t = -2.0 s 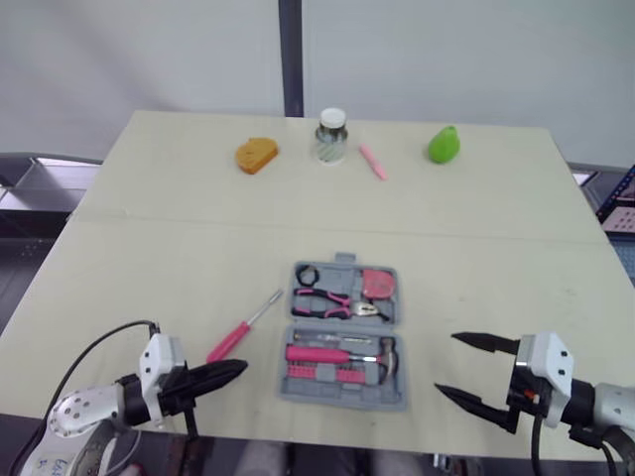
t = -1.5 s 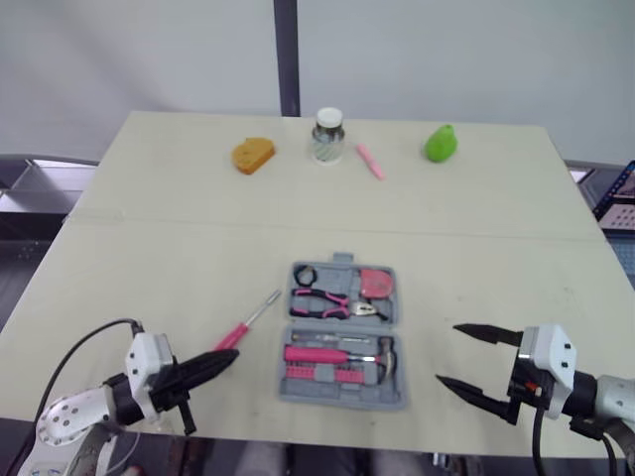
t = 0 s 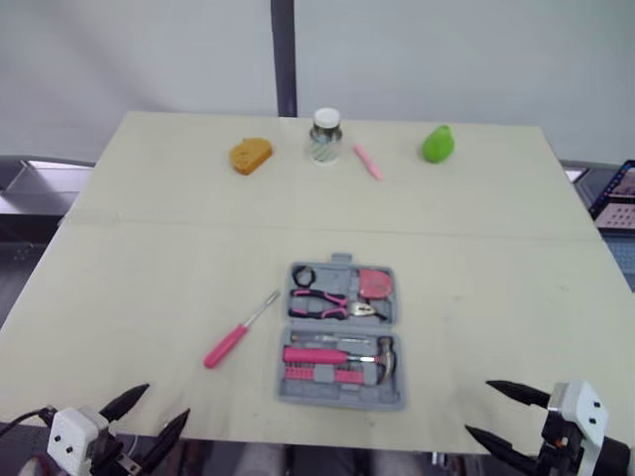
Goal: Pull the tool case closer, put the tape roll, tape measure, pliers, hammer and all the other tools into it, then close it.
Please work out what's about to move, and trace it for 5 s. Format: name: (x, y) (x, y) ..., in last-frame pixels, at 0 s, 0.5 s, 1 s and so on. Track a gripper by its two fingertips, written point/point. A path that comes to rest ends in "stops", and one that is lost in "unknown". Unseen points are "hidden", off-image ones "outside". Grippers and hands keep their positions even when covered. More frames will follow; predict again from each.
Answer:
pink-handled screwdriver: (239, 332) (239, 332) (239, 332) (239, 332) (239, 332) (240, 331) (242, 330) (239, 331) (234, 309) (279, 328) (305, 344)
left gripper: (150, 384)/(190, 409) (147, 366)/(187, 396) (177, 348)/(216, 374) (207, 331)/(245, 352) (221, 323)/(256, 343) (229, 322)/(255, 336) (236, 322)/(249, 329) (233, 323)/(245, 330) (227, 303)/(237, 314) (273, 320)/(280, 333) (300, 335)/(304, 350)
right gripper: (485, 382)/(464, 425) (474, 334)/(451, 381) (463, 332)/(443, 379) (453, 330)/(435, 378) (451, 327)/(433, 375) (454, 326)/(434, 374) (457, 327)/(438, 375) (457, 325)/(438, 374) (457, 320)/(437, 369) (458, 322)/(438, 371) (459, 333)/(443, 384)

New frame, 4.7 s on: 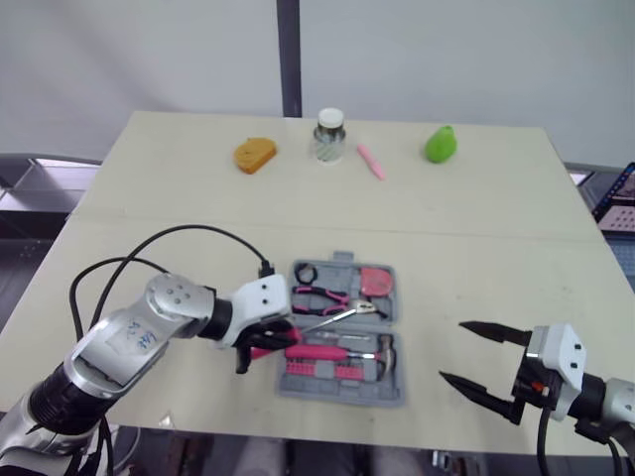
pink-handled screwdriver: (297, 335) (311, 350) (325, 364) (318, 372) (321, 371) (336, 381) (333, 382) (329, 376) (332, 378) stops
left gripper: (291, 326)/(297, 341) (307, 340)/(309, 356) (322, 354)/(321, 371) (317, 362)/(315, 379) (323, 362)/(322, 378) (338, 372)/(336, 388) (336, 375)/(334, 391) (329, 368)/(327, 384) (331, 370)/(329, 386) (334, 372)/(332, 387) (340, 355)/(338, 405)
right gripper: (458, 323)/(439, 372) (460, 339)/(445, 392) (461, 354)/(452, 412) (450, 364)/(449, 428) (440, 367)/(443, 433) (439, 367)/(440, 433) (443, 365)/(442, 432) (443, 363)/(442, 428) stops

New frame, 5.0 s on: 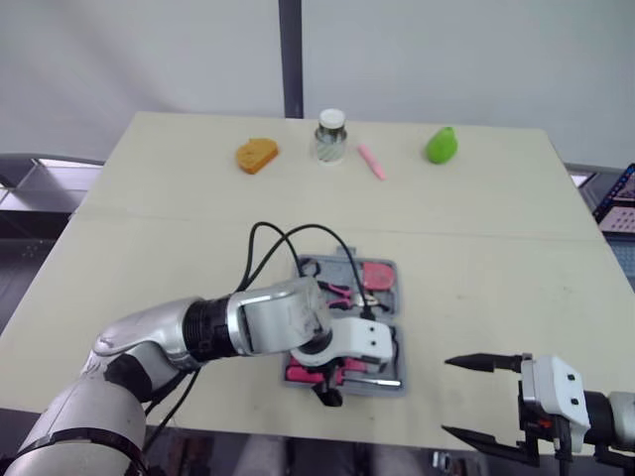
left gripper: (340, 355)/(338, 405) (371, 327)/(371, 338) (363, 337)/(363, 341) (345, 357)/(345, 361) (339, 367)/(339, 371) (337, 372)/(337, 376) (337, 373)/(337, 377) (338, 373)/(338, 377) (299, 353)/(300, 356) (251, 327)/(251, 331) (229, 325)/(230, 328)
right gripper: (443, 361)/(440, 426) (443, 354)/(440, 419) (443, 350)/(440, 414) (444, 347)/(441, 410) (444, 349)/(442, 411) (444, 351)/(441, 413) (444, 351)/(440, 413) (443, 349)/(440, 411) (441, 346)/(437, 391) (438, 343)/(433, 368) (434, 346)/(433, 349)

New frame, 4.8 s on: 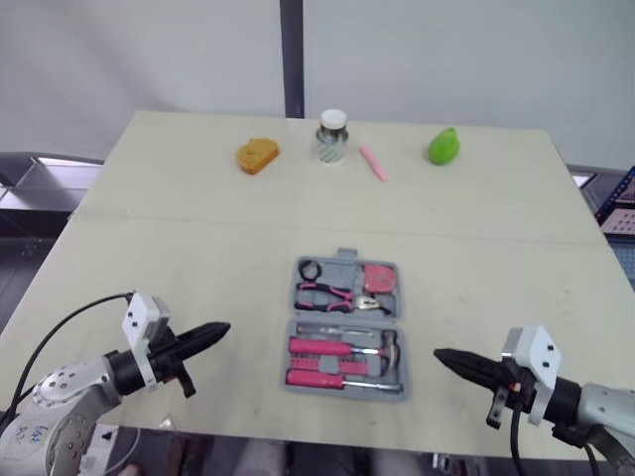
pink-handled screwdriver: (336, 381) (336, 381) (336, 381) (336, 379) (336, 378) (337, 384) (332, 404) (328, 414) (326, 419) stops
grey tool case: (344, 327) (344, 327) (344, 327) (344, 326) (344, 325) (343, 330) (341, 346) (337, 355) (335, 360) stops
left gripper: (229, 323)/(230, 326) (236, 325)/(237, 328) (269, 314)/(270, 317) (280, 312)/(281, 315) (290, 310)/(291, 313) (295, 315)/(296, 318) (292, 329)/(292, 332) (288, 337)/(288, 340) (278, 339)/(278, 342) (263, 338)/(263, 341) (248, 337)/(249, 340)
right gripper: (435, 350)/(434, 353) (429, 339)/(428, 342) (414, 324)/(413, 327) (406, 321)/(405, 324) (397, 318)/(396, 321) (391, 320)/(390, 323) (389, 336)/(388, 339) (387, 345)/(386, 348) (388, 349)/(387, 352) (390, 349)/(390, 352) (393, 348)/(393, 351)

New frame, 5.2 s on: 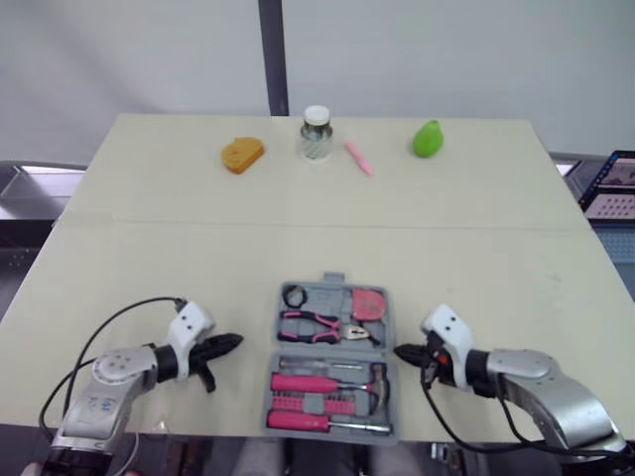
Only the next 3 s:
grey tool case: (332, 364) (332, 364) (334, 363) (336, 363) (337, 361) (336, 359) (337, 379)
left gripper: (242, 336)/(243, 339) (277, 372)/(277, 376) (296, 389)/(296, 393) (305, 393)/(305, 397) (312, 397)/(312, 400) (311, 398)/(311, 401) (269, 397)/(269, 401)
right gripper: (394, 348)/(394, 351) (416, 325)/(415, 328) (413, 310)/(413, 313) (395, 301)/(395, 304) (379, 295)/(379, 298) (375, 303)/(371, 307) (394, 331)/(387, 362)

